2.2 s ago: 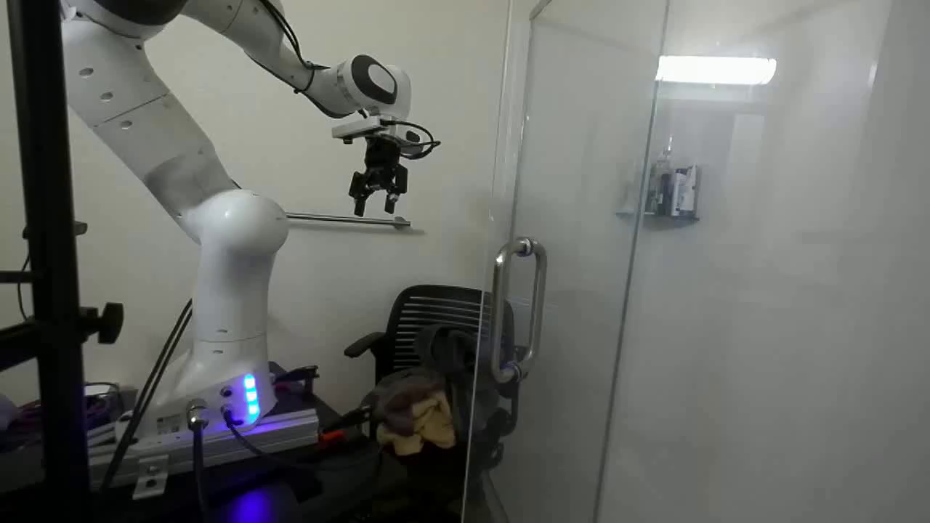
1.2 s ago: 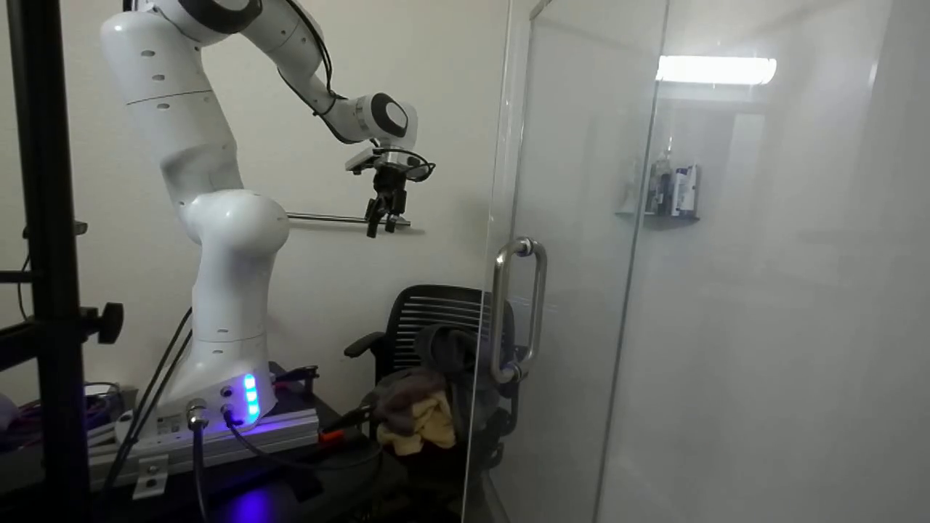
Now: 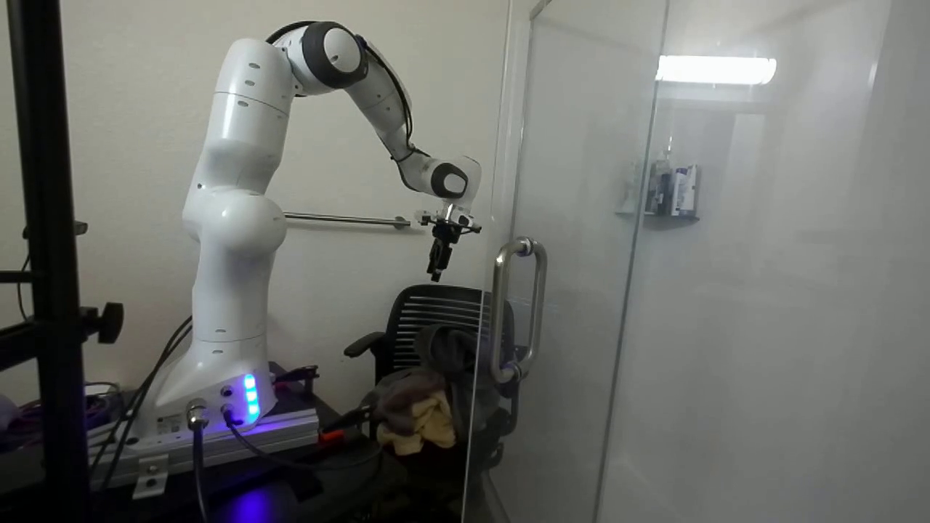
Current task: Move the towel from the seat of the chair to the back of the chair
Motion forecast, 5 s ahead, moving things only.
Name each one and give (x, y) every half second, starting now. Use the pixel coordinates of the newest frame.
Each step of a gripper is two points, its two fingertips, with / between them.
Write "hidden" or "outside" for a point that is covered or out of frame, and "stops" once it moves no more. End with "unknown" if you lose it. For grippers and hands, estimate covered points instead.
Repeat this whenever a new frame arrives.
dark gray towel: (459, 366) (459, 366) (459, 366) (459, 366) (459, 366) (459, 366) (459, 366) (459, 366) (460, 366) (465, 353) (470, 337)
gripper: (435, 281)/(430, 273) (429, 297)/(425, 288) (429, 309)/(425, 300) (434, 316)/(432, 305) (447, 325)/(446, 314) (447, 329)/(447, 317) (445, 338)/(444, 327) (450, 337)/(449, 327) (454, 338)/(454, 334) (455, 335)/(455, 334) (472, 286)/(472, 285)

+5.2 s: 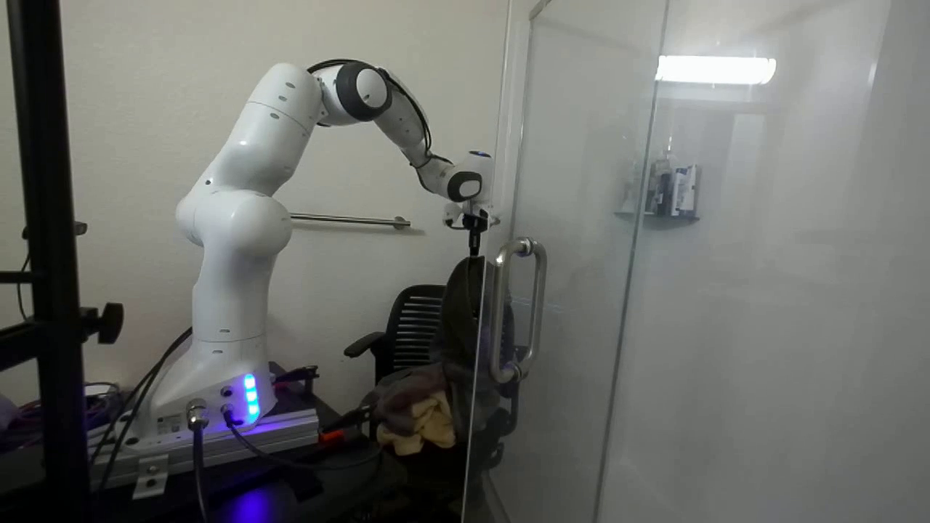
dark gray towel: (472, 331) (483, 275) (494, 231) (484, 217) (488, 199) (491, 202) (489, 220) (499, 202) (500, 215) (499, 234) (498, 236)
gripper: (473, 263)/(473, 262) (488, 199)/(487, 199) (495, 159)/(494, 159) (486, 147)/(486, 146) (492, 125)/(492, 125) (494, 131)/(494, 130) (494, 150)/(493, 150) (507, 122)/(506, 121) (505, 134)/(505, 133) (497, 171)/(497, 170) (497, 175)/(496, 175)

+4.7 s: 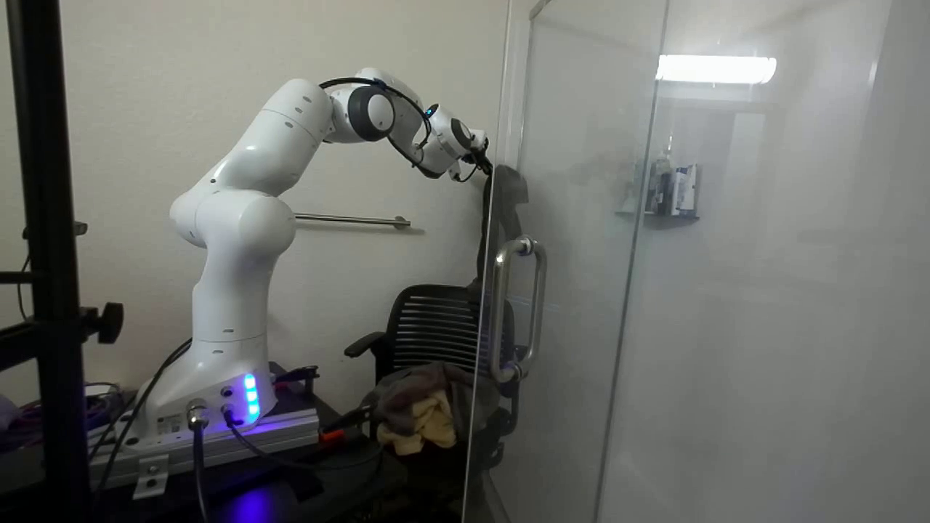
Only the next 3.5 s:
dark gray towel: (498, 241) (497, 233) (494, 216) (490, 242) (493, 272) (479, 274) (464, 306) (459, 349)
gripper: (496, 174)/(495, 173) (498, 167)/(497, 166) (494, 150)/(493, 150) (496, 186)/(496, 185) (493, 222)/(492, 221) (461, 221)/(461, 221) (438, 235)/(439, 234) unknown

